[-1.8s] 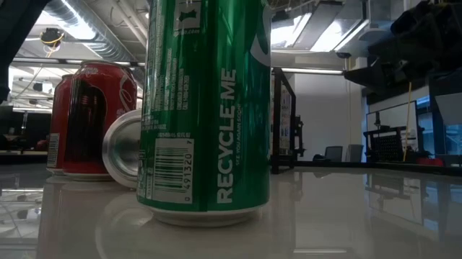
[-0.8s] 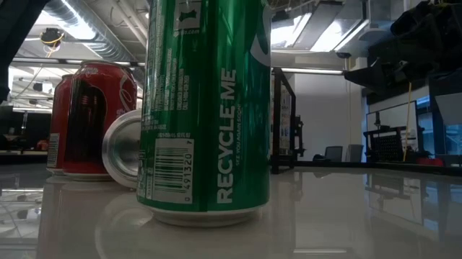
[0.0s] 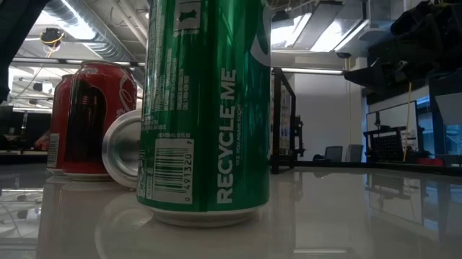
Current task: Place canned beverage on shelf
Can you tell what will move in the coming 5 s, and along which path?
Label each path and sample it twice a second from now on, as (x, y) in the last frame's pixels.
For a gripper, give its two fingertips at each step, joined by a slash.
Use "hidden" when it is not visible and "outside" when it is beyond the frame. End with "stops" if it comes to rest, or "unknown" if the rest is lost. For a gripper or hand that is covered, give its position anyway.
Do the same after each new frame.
right gripper: (344, 75)/(368, 51) (344, 75)/(368, 51) (345, 77)/(368, 53) (345, 80)/(368, 56) (345, 80)/(368, 56) (345, 80)/(368, 56) (345, 74)/(368, 52) (346, 54)/(368, 34) outside outside outside

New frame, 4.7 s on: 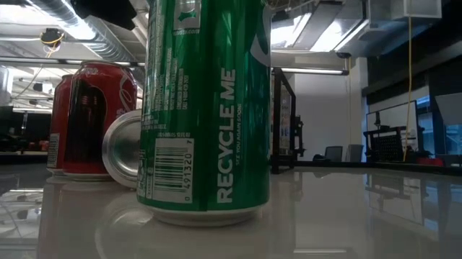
green Sprite can: (206, 104) (206, 104) (206, 104) (206, 104) (201, 102) (194, 101) (185, 100) (182, 81) (211, 102) (247, 117) (250, 121)
right gripper: outside outside outside outside outside outside (186, 4)/(243, 18) outside (210, 36)/(264, 32) (232, 67)/(271, 54) (232, 78)/(269, 64)

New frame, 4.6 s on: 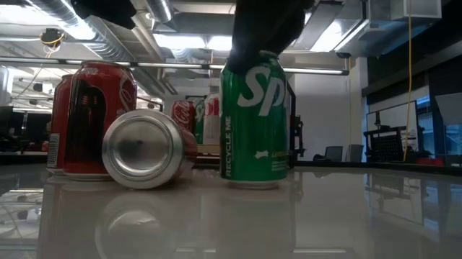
green Sprite can: (254, 119) (249, 122) (244, 124) (243, 124) (243, 124) (243, 124) (243, 124) (243, 124) (243, 124) (244, 124) (236, 126)
right gripper: (238, 75)/(273, 59) (231, 79)/(268, 66) (224, 83)/(264, 72) (222, 84)/(262, 73) (222, 85)/(265, 75) (226, 76)/(260, 65) (239, 60)/(237, 54) (249, 65)/(227, 68) (248, 78)/(230, 71) (247, 90)/(232, 74) (235, 101)/(231, 80)

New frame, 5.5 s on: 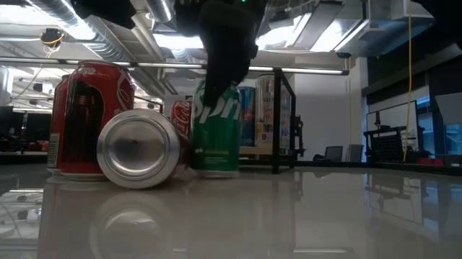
green Sprite can: (215, 129) (183, 124) (187, 129) (185, 134) (182, 137) stops
left gripper: (133, 29)/(128, 26) (127, 26)/(123, 23) (125, 23)/(121, 20) (126, 22)/(121, 19) (126, 22)/(121, 19) (126, 22)/(121, 19) (128, 21)/(123, 18) (134, 19)/(129, 16) (170, 22)/(166, 19) (205, 40)/(201, 35) (207, 43)/(204, 35)
right gripper: (209, 107)/(225, 91) (178, 101)/(204, 94) (182, 107)/(207, 101) (179, 117)/(206, 108) (173, 119)/(202, 109) (173, 119)/(202, 110) (171, 107)/(201, 105) (174, 50)/(191, 65) (238, 16)/(253, 7) outside (313, 40)/(319, 35)

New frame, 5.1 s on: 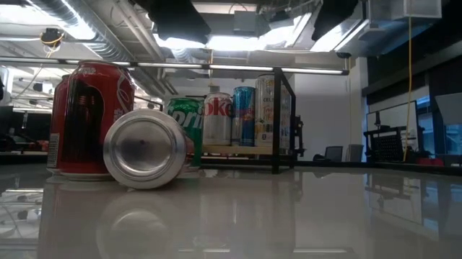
green Sprite can: (183, 137) (183, 137) (183, 137) (183, 137) (183, 137) (183, 137) (182, 137) (182, 137) (182, 137) (182, 127) (182, 117)
left gripper: (207, 43)/(205, 35) (206, 54)/(212, 44) (206, 54)/(212, 44) (207, 53)/(211, 41) (198, 78)/(195, 68) (193, 99)/(182, 88) (188, 110)/(178, 99) (187, 114)/(178, 104) (188, 114)/(179, 105) (188, 102)/(179, 94) (188, 92)/(179, 86)
right gripper: (313, 40)/(319, 35) (312, 41)/(318, 36) (315, 42)/(321, 37) (317, 42)/(323, 37) (317, 42)/(323, 37) (317, 42)/(323, 37) (317, 42)/(323, 37) (317, 42)/(323, 37) (317, 42)/(323, 37) (316, 42)/(322, 37) (301, 31)/(308, 27)

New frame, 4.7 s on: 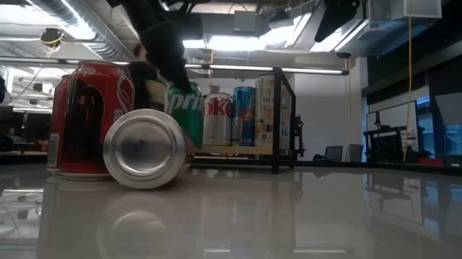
green Sprite can: (183, 120) (181, 115) (182, 111) (187, 117) (189, 119) (189, 119) (189, 119) (189, 119) (189, 119) (193, 120) (195, 120)
left gripper: (188, 94)/(180, 87) (188, 91)/(179, 85) (189, 89)/(179, 84) (192, 98)/(182, 93) (195, 102)/(184, 98) (196, 102)/(185, 98) (195, 98)/(182, 92) (173, 90)/(165, 84) (168, 104)/(160, 100) (180, 115)/(170, 111) (179, 114)/(170, 111)
right gripper: (316, 42)/(322, 37) (291, 24)/(299, 21) (263, 8)/(272, 6) (246, 6)/(255, 5) stops

